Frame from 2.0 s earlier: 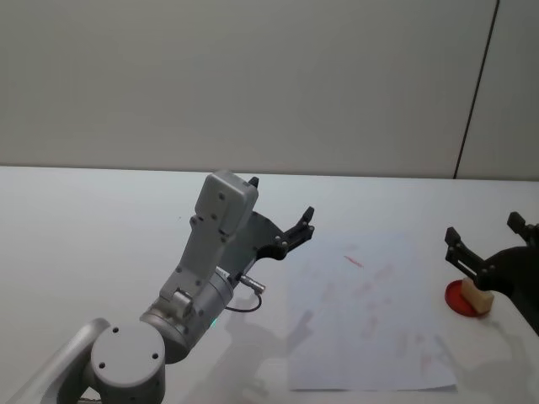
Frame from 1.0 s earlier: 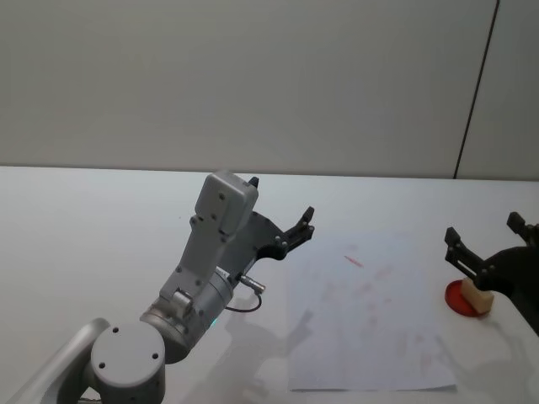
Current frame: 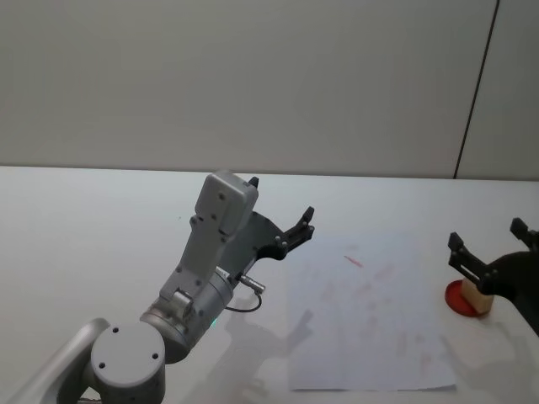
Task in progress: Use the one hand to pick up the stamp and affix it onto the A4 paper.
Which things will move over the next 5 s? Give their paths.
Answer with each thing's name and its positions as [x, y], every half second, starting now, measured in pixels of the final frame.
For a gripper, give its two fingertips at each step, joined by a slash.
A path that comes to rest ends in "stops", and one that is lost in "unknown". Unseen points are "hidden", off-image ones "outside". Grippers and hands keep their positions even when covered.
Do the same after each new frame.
robot's right gripper: [451, 239]/[510, 224] [478, 259]/[537, 250] [484, 266]/outside [480, 276]/[536, 268] [473, 281]/[527, 275] [466, 287]/[519, 279] [461, 288]/[512, 280] [460, 287]/[506, 281] [469, 286]/[493, 282] [476, 285]/[488, 284] [476, 283]/[488, 281]

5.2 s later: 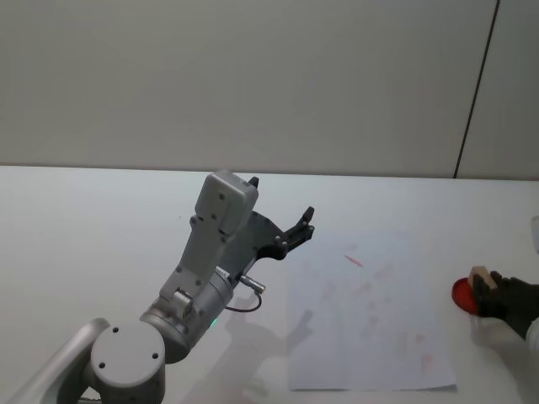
wooden stamp: [483, 286] [481, 282] [481, 287] [481, 287] [482, 286] [483, 285] [482, 277] [472, 270] [448, 262] [425, 254] [409, 250]
robot's right gripper: [475, 278]/[487, 276] [474, 272]/[486, 269] [473, 279]/[485, 276] [472, 286]/[484, 283] [472, 290]/[484, 287] [473, 281]/[485, 277] [474, 269]/[486, 266] [467, 266]/[479, 263] [436, 256]/[447, 252] [414, 250]/[425, 246] [401, 245]/[412, 241]

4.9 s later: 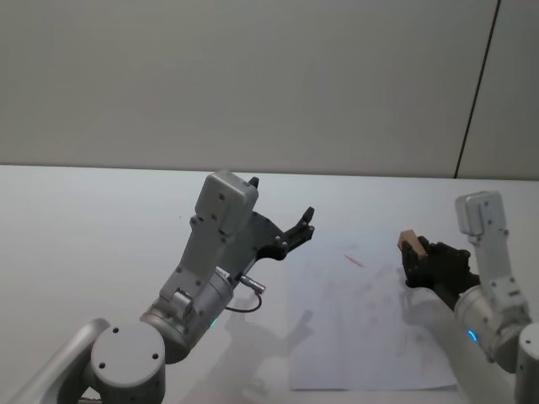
wooden stamp: [412, 249] [399, 253] [390, 258] [383, 263] [378, 267] [374, 270] [373, 271] [373, 272] [374, 272] [373, 263] [371, 248]
robot's right gripper: [404, 245]/[415, 241] [391, 248]/[402, 245] [382, 253]/[393, 250] [376, 257]/[387, 254] [370, 262]/[381, 259] [366, 263]/[376, 261] [365, 266]/[376, 264] [365, 271]/[375, 269] [365, 275]/[376, 273] [364, 259]/[374, 257] [359, 236]/[370, 234]

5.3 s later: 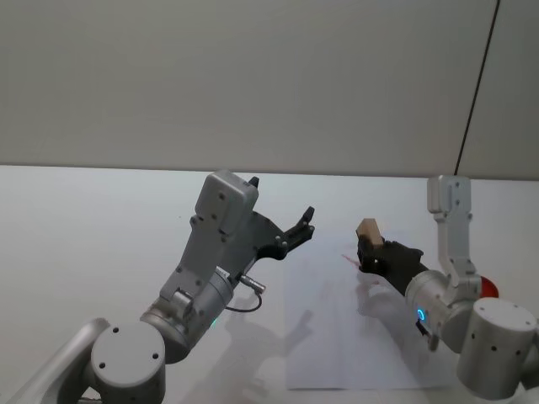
wooden stamp: [370, 240] [370, 250] [373, 254] [377, 251] [380, 260] [384, 277] [386, 289] [386, 295] [388, 302] [388, 307] [387, 311]
robot's right gripper: [361, 239]/[372, 238] [362, 255]/[373, 255] [363, 255]/[374, 255] [369, 250]/[380, 249] [372, 264]/[383, 260] [378, 283]/[389, 280] [378, 295]/[388, 291] [378, 302]/[389, 298] [380, 309]/[391, 305] [381, 315]/[391, 311] [380, 322]/[391, 317]

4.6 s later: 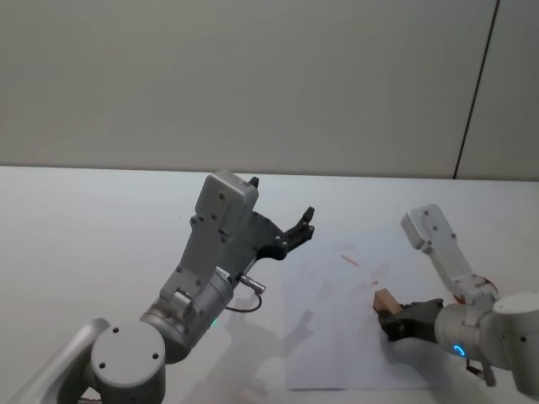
wooden stamp: [387, 307] [387, 312] [388, 310] [398, 263] [431, 247] [472, 261] [502, 268] [506, 267] [493, 270] [485, 275] [481, 283]
robot's right gripper: [381, 316]/[391, 312] [380, 324]/[391, 319] [381, 319]/[391, 315] [385, 266]/[396, 261] [421, 250]/[432, 246] [463, 272]/[475, 269] [494, 273]/[506, 271] [496, 271]/[508, 270] [484, 275]/[495, 274] [476, 280]/[487, 279] [465, 282]/[491, 279]

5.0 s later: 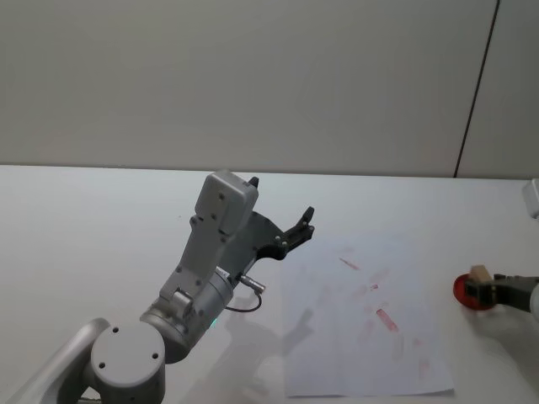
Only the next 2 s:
robot's right gripper: [465, 282]/[491, 279] [454, 283]/[500, 277] [446, 266]/[494, 256] [434, 239]/[482, 224] unknown

